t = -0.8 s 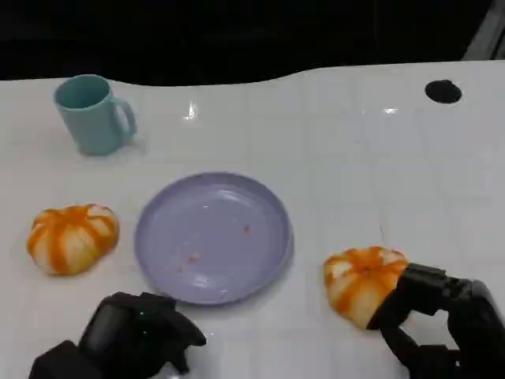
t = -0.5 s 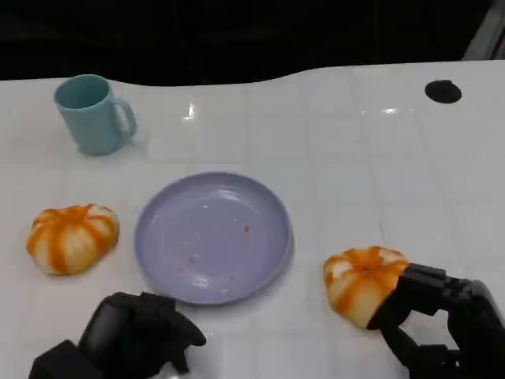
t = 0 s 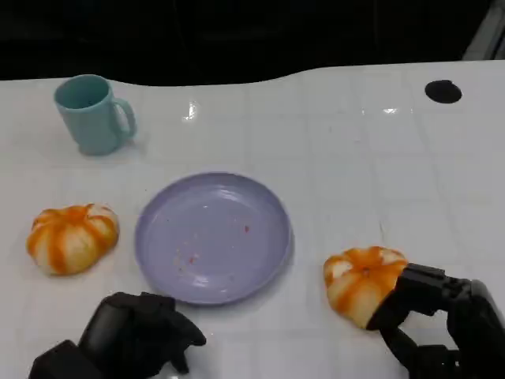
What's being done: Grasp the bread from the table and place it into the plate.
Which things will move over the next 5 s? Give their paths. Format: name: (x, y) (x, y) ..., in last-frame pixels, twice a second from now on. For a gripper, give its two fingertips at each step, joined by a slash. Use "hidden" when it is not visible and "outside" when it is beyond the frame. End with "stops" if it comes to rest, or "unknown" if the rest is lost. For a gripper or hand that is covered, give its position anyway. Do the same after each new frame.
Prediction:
orange-striped bread bun: (369, 287) (369, 287) (369, 287) (369, 287) (369, 287) (362, 281) (346, 258) (303, 242) (253, 228) (218, 247) (212, 258)
right gripper: (381, 328)/(367, 328) (372, 316)/(345, 276) (378, 323)/(341, 262) (384, 329)/(338, 249) (384, 336)/(336, 256) (369, 319)/(337, 263) (350, 296)/(328, 245) (306, 279)/(285, 229) (255, 264)/(234, 214) (231, 261)/(205, 196) (246, 278)/(215, 200)

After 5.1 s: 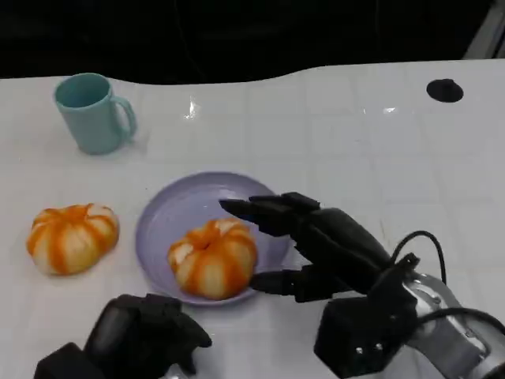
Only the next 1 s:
right gripper: (250, 282)/(219, 202) (314, 306)/(284, 254) (365, 315)/(340, 303)

